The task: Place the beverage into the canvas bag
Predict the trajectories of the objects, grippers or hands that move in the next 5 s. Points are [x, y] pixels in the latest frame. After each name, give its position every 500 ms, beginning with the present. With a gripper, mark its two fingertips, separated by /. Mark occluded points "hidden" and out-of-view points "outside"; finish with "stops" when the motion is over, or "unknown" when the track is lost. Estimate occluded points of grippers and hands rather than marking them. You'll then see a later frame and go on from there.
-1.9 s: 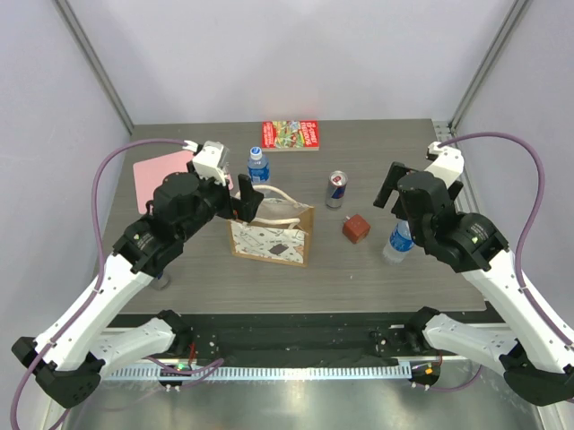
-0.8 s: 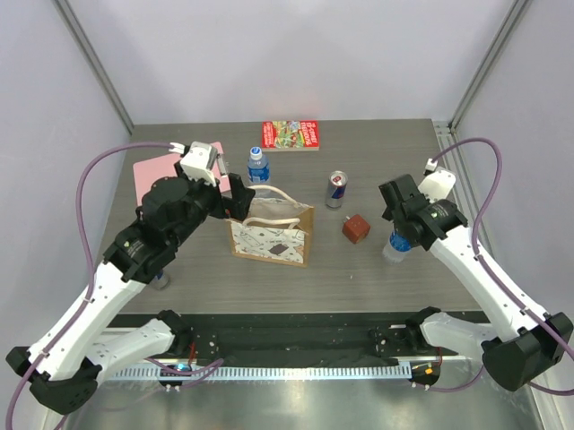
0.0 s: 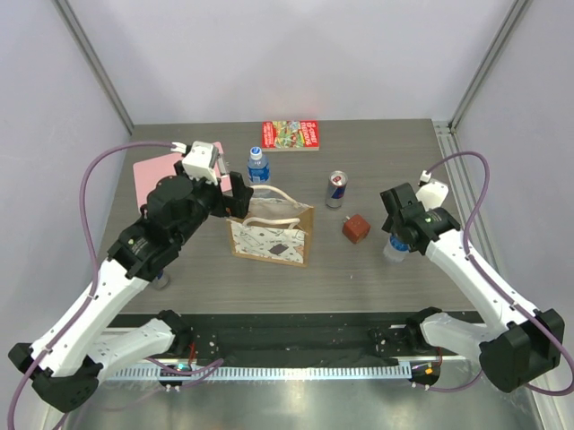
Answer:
blue-labelled water bottle: [400, 240] [387, 203] [339, 191] [297, 192] [287, 201] [290, 213] [293, 217] [302, 219] hidden hidden [301, 216]
patterned canvas bag: [271, 230] [271, 230] [270, 230] [270, 230] [273, 231] [281, 234] [283, 235] [283, 234] [284, 230] stops
robot's left gripper: [217, 180]/[252, 188] [216, 180]/[251, 187] [220, 182]/[254, 186] [227, 187]/[251, 189] [226, 190]/[250, 192] [227, 203]/[253, 205] [239, 219]/[263, 221] [246, 224]/[247, 224] stops
robot's right gripper: [398, 227]/[420, 238] [393, 199]/[419, 205] [331, 167]/[355, 165] [297, 184]/[319, 178] [285, 189]/[306, 180] [289, 207]/[310, 197] [289, 214]/[309, 204] [300, 214]/[320, 203] [300, 212]/[321, 201] [299, 210]/[320, 200] [299, 189]/[324, 179]

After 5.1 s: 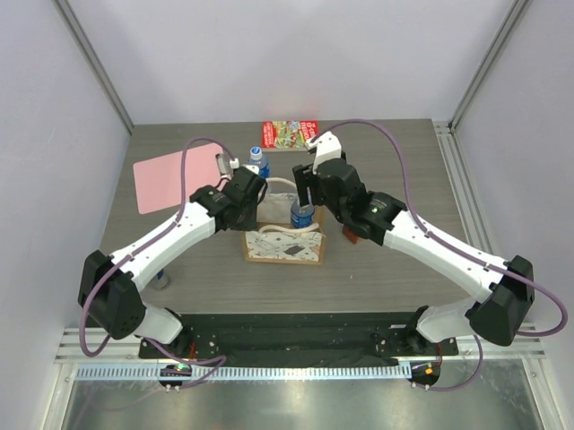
blue and silver drink can: hidden [336, 189] [336, 189] [336, 189] [342, 183] [330, 162] [293, 182] [295, 204] [302, 217] [307, 225] hidden
robot's left gripper: [247, 225]/[247, 225] [234, 221]/[254, 224] [232, 221]/[254, 224] [232, 222]/[253, 225] [235, 222]/[251, 225] [245, 225]/[246, 226] stops
robot's right gripper: [301, 184]/[328, 175] [324, 162]/[350, 161] [324, 180]/[348, 177] [329, 185]/[345, 183] [340, 173]/[359, 171] [334, 151]/[354, 148] [291, 184]/[306, 176] [290, 205]/[306, 196] [306, 210]/[322, 201] [311, 217]/[328, 207] [304, 223]/[320, 213]

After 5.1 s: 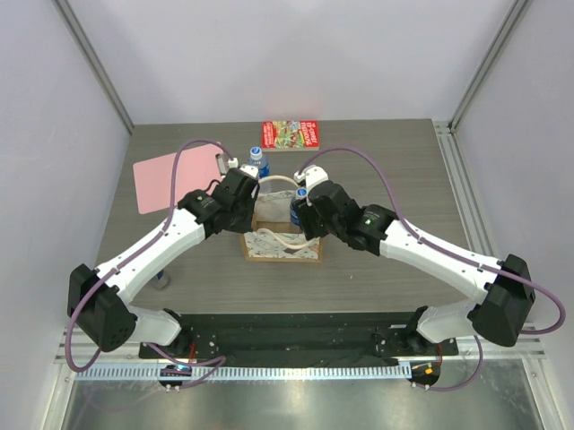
blue and silver drink can: [156, 274] [156, 274] [156, 274] [156, 274] [156, 274] [156, 274] [156, 274] [156, 274] [157, 270] [173, 237] [212, 192]
robot's left gripper: [245, 225]/[245, 225] [245, 225]/[245, 225] [245, 225]/[245, 225] [228, 219]/[253, 222] [178, 204]/[216, 196] [131, 258]/[164, 236] [128, 278]/[154, 252] [137, 278]/[156, 250] [143, 270]/[152, 256] [144, 250]/[156, 236] [193, 185]/[211, 178]
robot's right gripper: [304, 223]/[321, 214] [303, 225]/[321, 216] [300, 222]/[322, 212] [302, 212]/[325, 203] [312, 209]/[336, 201] [314, 221]/[337, 213] [315, 223]/[337, 215] [315, 222]/[338, 214] [319, 222]/[342, 214] stops

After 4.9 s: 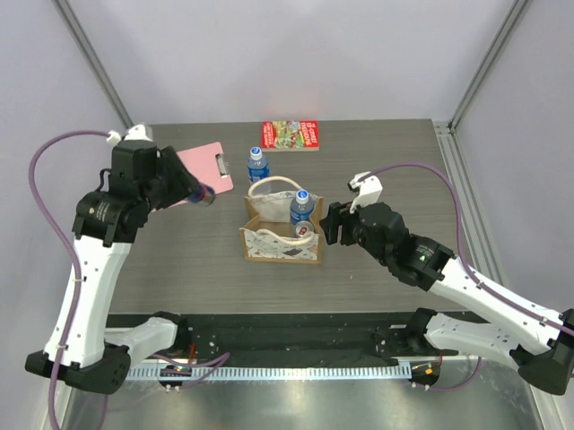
blue and silver drink can: [196, 191] [263, 196] [267, 199] [273, 201] [274, 209] [274, 216] stops
robot's left gripper: [178, 189]/[195, 181] [246, 185]/[263, 183] [256, 189]/[272, 189] [265, 190]/[282, 193] [268, 197]/[284, 201] [269, 201]/[285, 205] [261, 198]/[284, 202] [246, 169]/[278, 172] [233, 149]/[265, 147] [246, 167]/[271, 167] [246, 166]/[270, 166]

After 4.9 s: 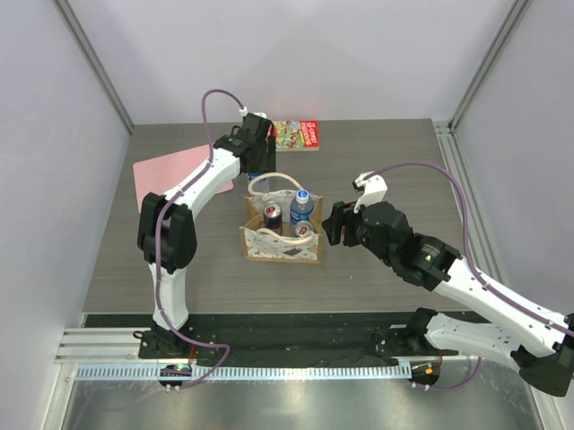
blue-labelled water bottle: [258, 171] [257, 172] [250, 169] [229, 157] [246, 180] [263, 197] [265, 212] [268, 221] [274, 228] stops
robot's left gripper: [247, 168]/[269, 168] [252, 164]/[267, 164] [245, 163]/[259, 163] [214, 135]/[232, 135] [227, 160]/[243, 160] [249, 181]/[263, 180] [255, 198]/[269, 198] [258, 203]/[273, 206] [271, 213]/[286, 218] [270, 218]/[285, 224] [264, 212]/[293, 221]

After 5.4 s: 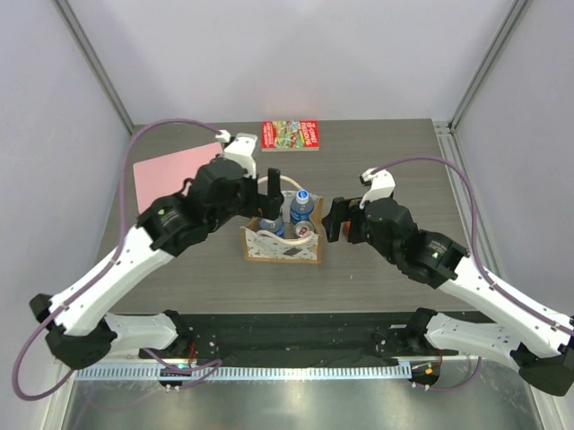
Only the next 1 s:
robot's left gripper: [248, 189]/[284, 198] [200, 193]/[237, 198] unknown
robot's right gripper: [325, 219]/[358, 214] [342, 201]/[376, 199] unknown

